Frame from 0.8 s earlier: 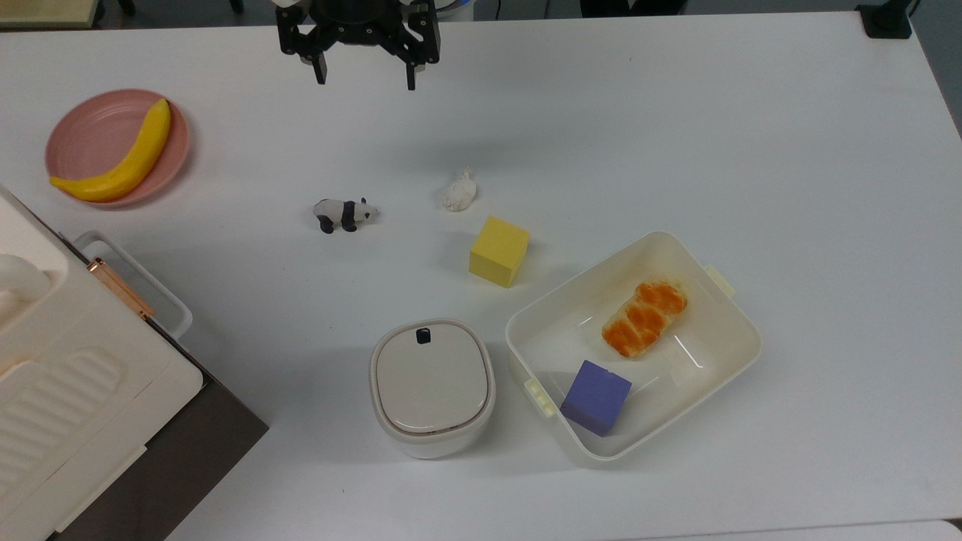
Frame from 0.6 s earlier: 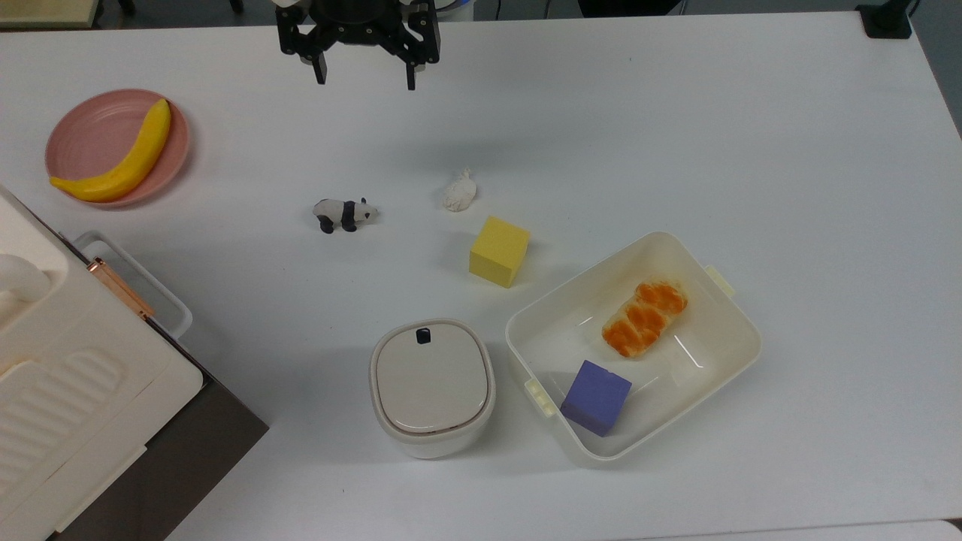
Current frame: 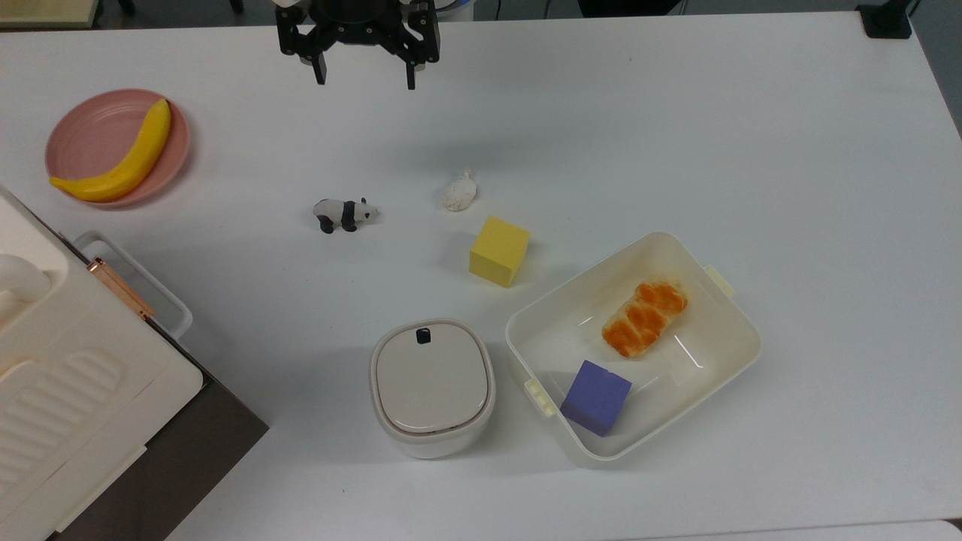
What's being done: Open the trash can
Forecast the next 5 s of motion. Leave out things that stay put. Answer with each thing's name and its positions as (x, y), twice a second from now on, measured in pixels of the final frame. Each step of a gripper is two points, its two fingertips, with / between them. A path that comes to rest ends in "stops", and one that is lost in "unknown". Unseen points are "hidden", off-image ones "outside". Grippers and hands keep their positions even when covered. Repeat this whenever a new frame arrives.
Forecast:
gripper: (329, 81)/(410, 85) (329, 81)/(410, 85) (332, 84)/(409, 86) (376, 92)/(402, 92) (390, 92)/(390, 92) (392, 91)/(393, 91) (393, 115)/(394, 115) (398, 214)/(399, 213) (410, 308)/(411, 308) (427, 348)/(428, 348) (426, 356)/(427, 356)

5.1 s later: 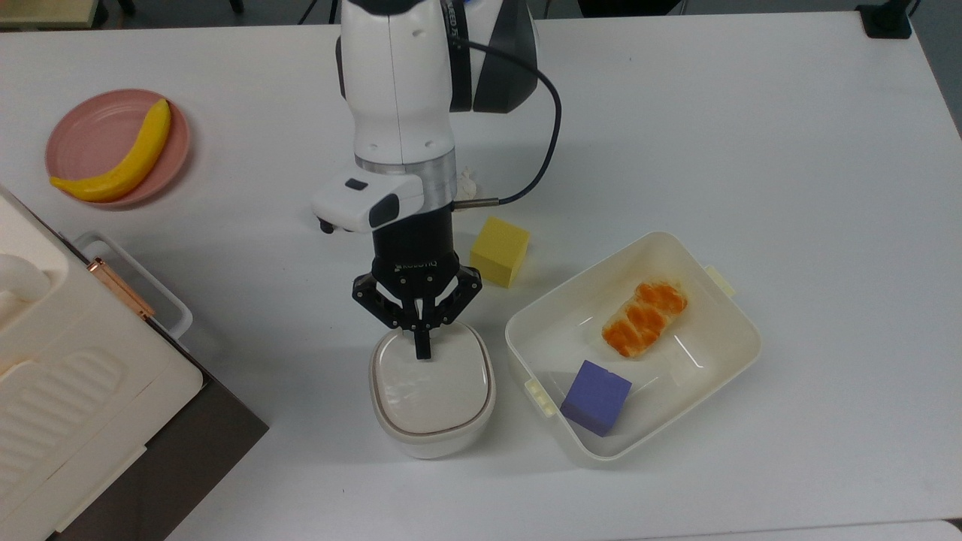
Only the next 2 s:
gripper: (425, 356)/(426, 356) (407, 296)/(408, 296) (390, 171)/(391, 171) (384, 107)/(396, 107) (342, 97)/(419, 99)

